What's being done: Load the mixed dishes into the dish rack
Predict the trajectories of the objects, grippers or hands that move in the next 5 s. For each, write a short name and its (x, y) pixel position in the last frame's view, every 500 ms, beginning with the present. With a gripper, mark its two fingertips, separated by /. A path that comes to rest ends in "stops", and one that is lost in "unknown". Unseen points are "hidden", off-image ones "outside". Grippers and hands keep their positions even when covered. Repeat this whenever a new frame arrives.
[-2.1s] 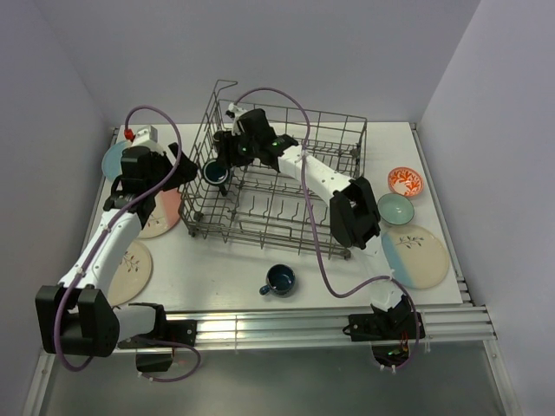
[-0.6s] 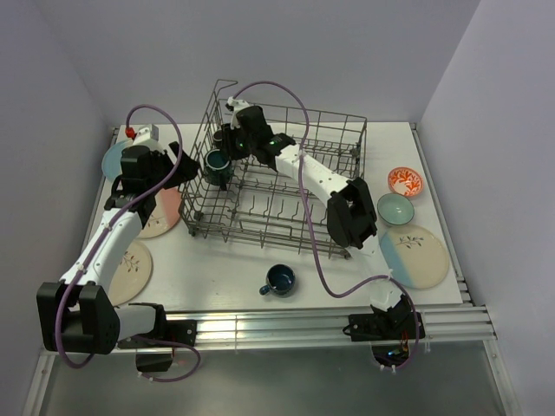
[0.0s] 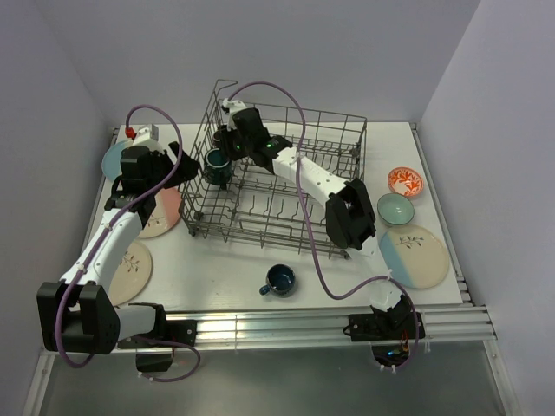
robot's right gripper: (219, 155)/(226, 152) (217, 158)/(225, 155) (215, 171)/(226, 165) (213, 177)/(230, 166) (211, 176)/(227, 164) (214, 171)/(226, 164) (218, 175)/(230, 170) (220, 175)/(229, 173) (221, 176)/(229, 174) (217, 192)/(224, 193) (215, 197)/(225, 193)

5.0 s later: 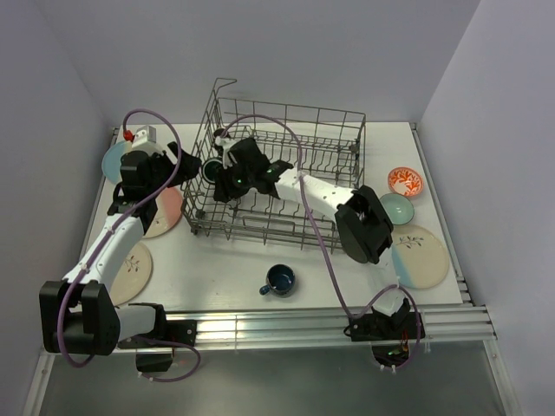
dark green mug: (215, 172) (216, 172) (217, 172) (217, 172) (219, 172) (221, 171) (223, 170) (225, 169) (225, 168) (225, 169) (224, 173)
robot's right gripper: (215, 199)/(224, 194) (218, 193)/(229, 189) (214, 191)/(225, 188) (218, 188)/(222, 187) (217, 189)/(221, 188) (218, 188)/(222, 188) (220, 188)/(223, 187) (220, 181)/(224, 181) (221, 177)/(224, 177) (223, 179)/(226, 179) (224, 182)/(228, 182)

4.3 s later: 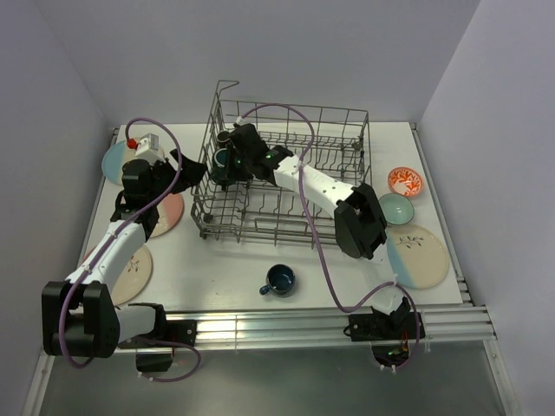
dark green mug: (225, 168) (225, 172) (224, 176) (224, 186) (224, 188) (225, 184) (223, 182) (224, 180) (223, 178) (223, 175) (223, 172)
robot's right gripper: (222, 178)/(225, 178) (224, 181)/(227, 181) (225, 184)/(229, 184) (219, 198)/(221, 197) (217, 196)/(219, 195) (217, 187)/(219, 188) (213, 186)/(214, 186) (217, 186)/(218, 186) (222, 185)/(223, 184) (224, 183)/(224, 182) (229, 178)/(232, 175)

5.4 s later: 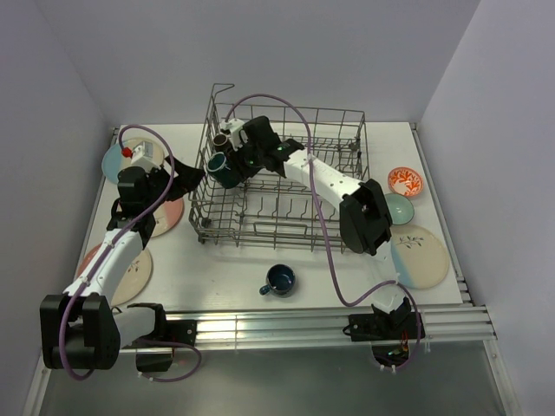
dark green mug: (224, 170) (225, 168) (230, 165) (225, 174) (219, 183) (218, 186) (215, 191) (214, 195) stops
robot's left gripper: (186, 181)/(203, 172) (186, 181)/(203, 172) (186, 180)/(203, 172) (185, 181)/(203, 172) (185, 182)/(202, 173) (185, 183)/(202, 174) (185, 184)/(202, 175) (184, 185)/(201, 176) (166, 179)/(187, 169) (164, 181)/(186, 183) (181, 236)/(198, 241)
robot's right gripper: (232, 177)/(239, 170) (232, 174)/(234, 172) (239, 170)/(241, 167) (230, 178)/(233, 177) (223, 189)/(226, 188) (220, 193)/(223, 193) (217, 204)/(223, 202) (213, 213)/(229, 208) (229, 187)/(239, 173) (281, 206)/(276, 182) (300, 225)/(293, 200)

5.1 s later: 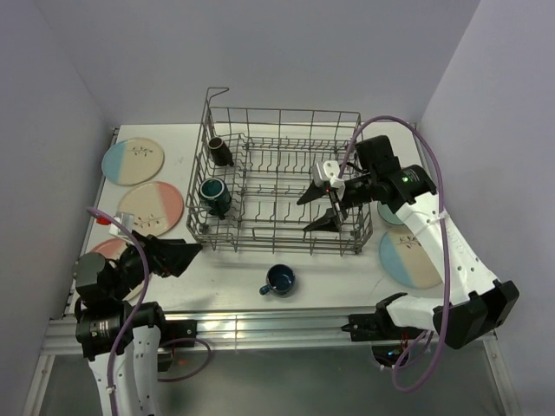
robot's left gripper: (184, 240)/(199, 243) (176, 214)/(192, 213) (256, 233)/(276, 249) (256, 280)/(277, 303) (252, 273)/(276, 291) (253, 277)/(276, 286) (260, 269)/(276, 273) (272, 265)/(281, 267) (267, 273)/(279, 279) (267, 273)/(275, 277) (269, 274)/(271, 275)
robot's right gripper: (303, 228)/(297, 203) (303, 228)/(298, 204) (306, 226)/(303, 202) (311, 230)/(308, 207) (311, 233)/(308, 210) (312, 236)/(308, 213) (313, 240)/(309, 218) stops

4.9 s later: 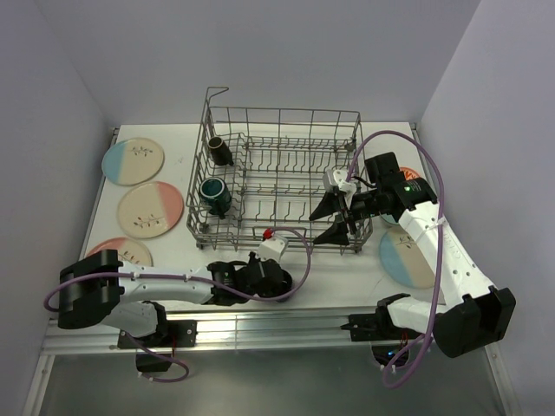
dark blue mug: (277, 285) (277, 285) (277, 275) (281, 225) (280, 189) (279, 179) (280, 183) (280, 188) (286, 191) (293, 194) (298, 197)
robot's left gripper: (269, 274)/(271, 275) (267, 273)/(268, 274) (264, 263)/(266, 263) (270, 215)/(272, 215) (258, 174)/(260, 174) (265, 167)/(267, 166) (266, 164)/(269, 164) (252, 163)/(274, 164) (240, 173)/(263, 180) (265, 194)/(281, 198) (257, 200)/(276, 202)
robot's right gripper: (313, 241)/(309, 218) (315, 244)/(310, 221) (310, 236)/(310, 217) (293, 172)/(307, 164) (280, 162)/(298, 151) (277, 167)/(291, 157) (286, 166)/(288, 164) (280, 173)/(282, 170) (287, 184)/(288, 181) (288, 185)/(288, 182) (290, 176)/(290, 173)

